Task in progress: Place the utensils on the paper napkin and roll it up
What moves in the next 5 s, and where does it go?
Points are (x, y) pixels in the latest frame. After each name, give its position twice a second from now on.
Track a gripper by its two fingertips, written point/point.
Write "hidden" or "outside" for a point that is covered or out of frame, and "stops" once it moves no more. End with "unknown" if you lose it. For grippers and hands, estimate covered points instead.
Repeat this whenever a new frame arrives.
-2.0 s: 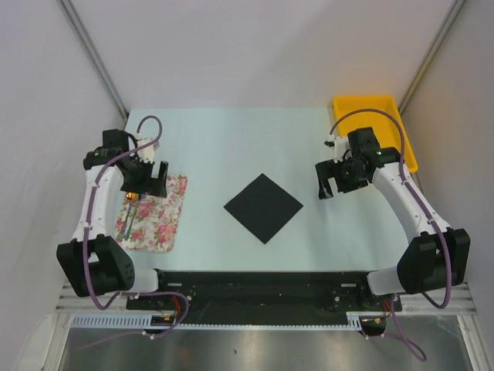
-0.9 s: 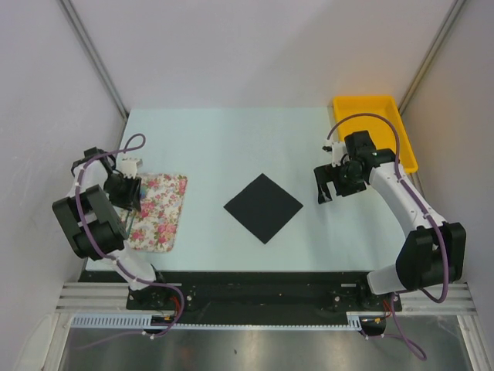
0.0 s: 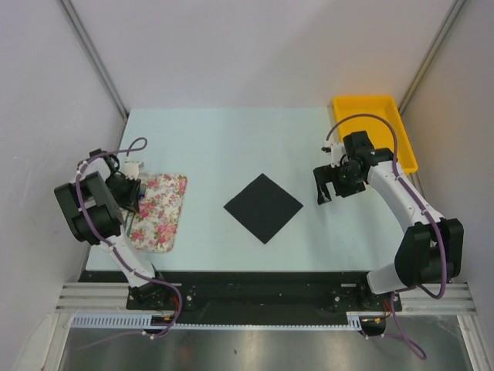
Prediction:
iridescent fork: (135, 213) (138, 206) (193, 173) (251, 177) (266, 188) stops
robot's left gripper: (134, 211)/(138, 211) (141, 203)/(141, 203) (200, 159)/(200, 159) (254, 173)/(254, 173) (273, 186)/(273, 186) (270, 185)/(270, 185) (267, 186)/(267, 186) (267, 187)/(267, 187) (264, 188)/(271, 187) (238, 148)/(253, 148) (136, 181)/(153, 182)
robot's right gripper: (319, 203)/(342, 196) (318, 202)/(341, 196) (320, 198)/(343, 193) (321, 195)/(344, 192) (319, 193)/(342, 191) (320, 193)/(342, 191) (320, 193)/(342, 192) (320, 193)/(342, 192) (320, 193)/(342, 192) (323, 190)/(345, 190) (323, 190)/(346, 189)

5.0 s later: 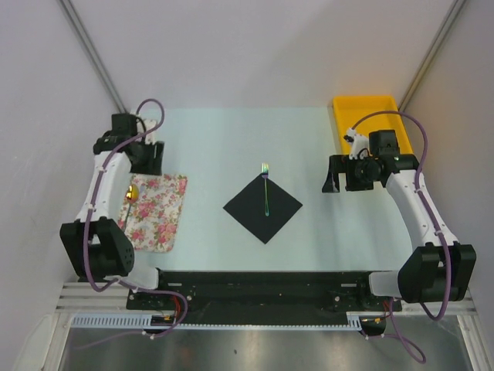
gold spoon: (127, 210) (127, 210) (128, 210) (129, 211) (157, 199) (206, 177) (246, 177) (262, 183) (262, 186) stops
robot's left gripper: (143, 172)/(161, 174) (124, 206)/(134, 207) (125, 208)/(131, 209) (129, 211)/(133, 211) (140, 203)/(140, 203) (204, 165)/(204, 165) (254, 178)/(254, 178) (263, 181)/(263, 181) (262, 185)/(262, 185) stops
robot's right gripper: (324, 190)/(346, 189) (324, 194)/(346, 192) (325, 196)/(347, 194) (325, 196)/(348, 194) (325, 195)/(347, 194) (324, 194)/(346, 193) (321, 189)/(343, 188) (318, 184)/(338, 183) stops

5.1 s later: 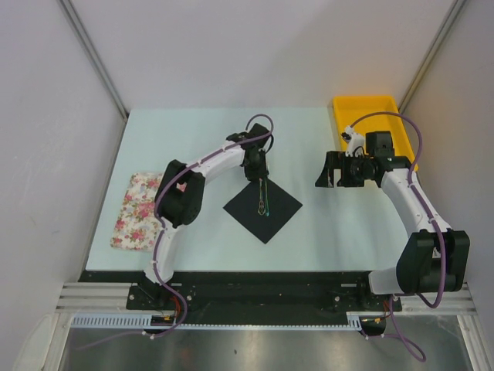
robot's left gripper: (260, 182)/(265, 182) (250, 173)/(267, 186) (266, 231)/(266, 241) (272, 235)/(270, 242) (267, 240)/(266, 245) (267, 243)/(267, 243) (268, 240)/(268, 240) (270, 213)/(270, 213) (265, 202)/(265, 202) (266, 200)/(266, 200) (265, 198)/(265, 198)
robot's right gripper: (317, 184)/(337, 184) (312, 182)/(330, 181) (301, 186)/(317, 188) (301, 187)/(317, 189) (301, 187)/(317, 189) (302, 187)/(317, 190) (302, 187)/(317, 190) (300, 187)/(316, 190) (294, 189)/(303, 193) (282, 204)/(285, 207) (276, 211)/(279, 213)

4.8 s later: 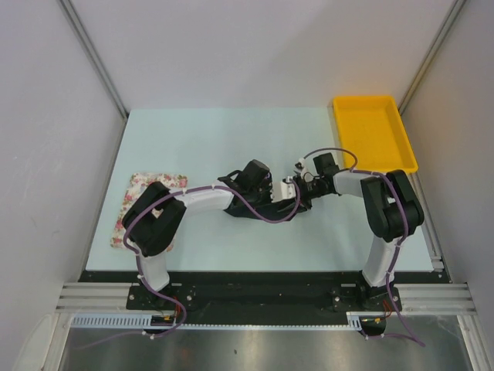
robot's left gripper: (266, 198)/(266, 198) (264, 199)/(264, 199) (254, 196)/(257, 204) (251, 199)/(258, 206) (253, 213)/(257, 215) (255, 215)/(255, 215) (254, 214)/(255, 215) (245, 203)/(248, 204) (256, 219)/(258, 219) (251, 219)/(252, 219) (245, 221)/(246, 220)

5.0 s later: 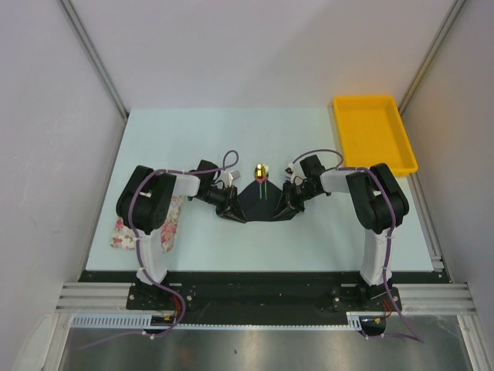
robot's left gripper: (245, 221)/(246, 220) (259, 212)/(260, 212) (257, 216)/(257, 216) stops
robot's right gripper: (274, 216)/(275, 216) (274, 216)/(275, 216) (275, 216)/(276, 216) (277, 216)/(278, 217) (284, 216)/(286, 216) (273, 211)/(274, 212) (271, 215)/(273, 216) (277, 204)/(288, 207) (291, 204)/(305, 210) (277, 204)/(287, 211) (278, 205)/(282, 208)

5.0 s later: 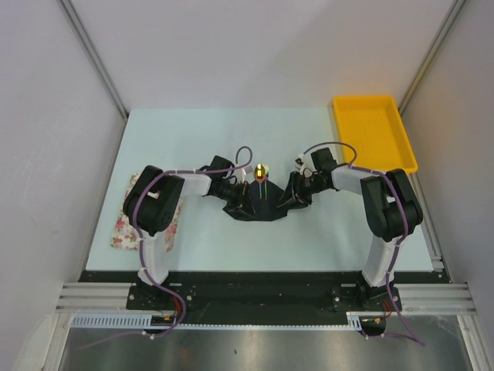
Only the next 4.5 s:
robot's left gripper: (256, 216)/(256, 216) (256, 216)/(256, 216) (255, 216)/(255, 216) (251, 216)/(251, 216) (250, 215)/(251, 215) (237, 200)/(241, 199) (246, 200)/(249, 198) (250, 197)/(254, 195) (251, 204)/(253, 203) (247, 210)/(247, 210)
robot's right gripper: (278, 205)/(282, 208) (269, 205)/(272, 206) (262, 208)/(265, 210) (260, 207)/(261, 207) (256, 208)/(260, 209) (250, 201)/(257, 207) (252, 205)/(256, 208) (250, 204)/(256, 209) (252, 206)/(255, 209) (254, 201)/(256, 203)

